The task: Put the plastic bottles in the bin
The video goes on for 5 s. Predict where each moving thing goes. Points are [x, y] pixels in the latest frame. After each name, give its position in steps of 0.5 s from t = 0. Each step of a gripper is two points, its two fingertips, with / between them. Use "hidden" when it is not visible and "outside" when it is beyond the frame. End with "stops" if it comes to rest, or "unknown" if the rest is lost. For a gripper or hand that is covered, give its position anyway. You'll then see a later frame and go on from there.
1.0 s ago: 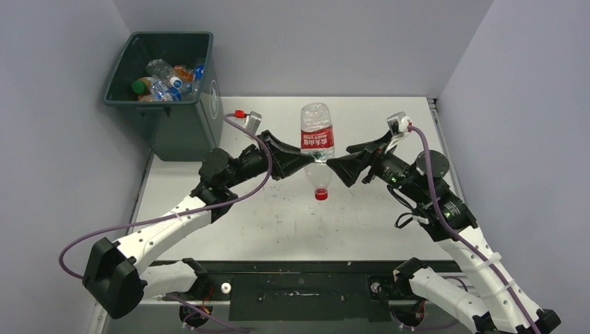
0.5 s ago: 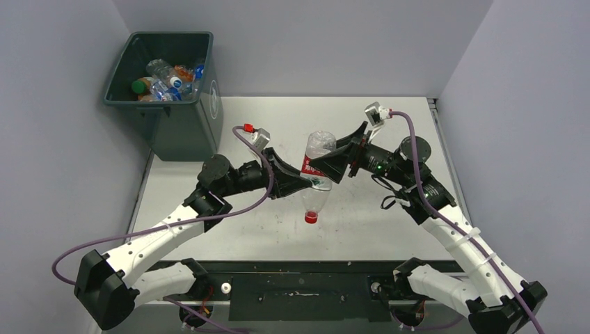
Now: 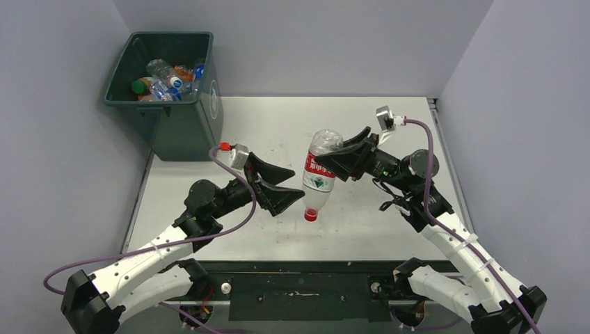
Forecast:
clear plastic bottle with red label: [320, 173] [327, 172] [328, 172] [329, 170] [237, 98] [163, 46] [169, 58] [175, 65] [180, 72] stops
robot's left gripper: [295, 171]/[304, 190] [294, 187]/[299, 209] [306, 205]/[309, 220] [311, 210]/[312, 214] [228, 115]/[238, 117] [172, 86]/[181, 82] [165, 70]/[177, 65] [184, 73]/[219, 64] [226, 165]/[254, 173] [200, 181]/[228, 181] [193, 176]/[220, 174]
robot's right gripper: [317, 156]/[320, 150] [330, 157]/[331, 150] [334, 157]/[334, 150] [335, 158]/[334, 150] [355, 159]/[370, 145] [356, 162]/[375, 153] [354, 162]/[373, 155] [356, 160]/[376, 154] [367, 139]/[388, 151] [362, 151]/[388, 158] [380, 165]/[407, 172]

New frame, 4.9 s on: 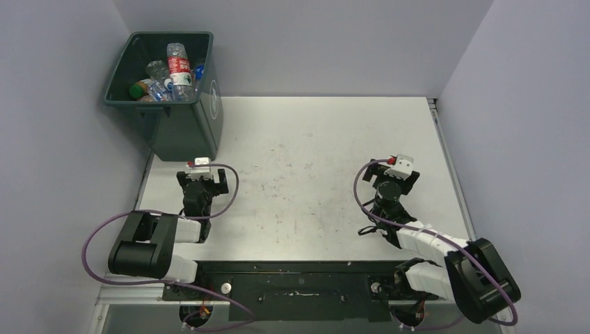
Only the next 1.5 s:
robot's right gripper: [377, 162]/[403, 170] [389, 173]/[415, 180] [384, 170]/[410, 174] [380, 170]/[406, 173]

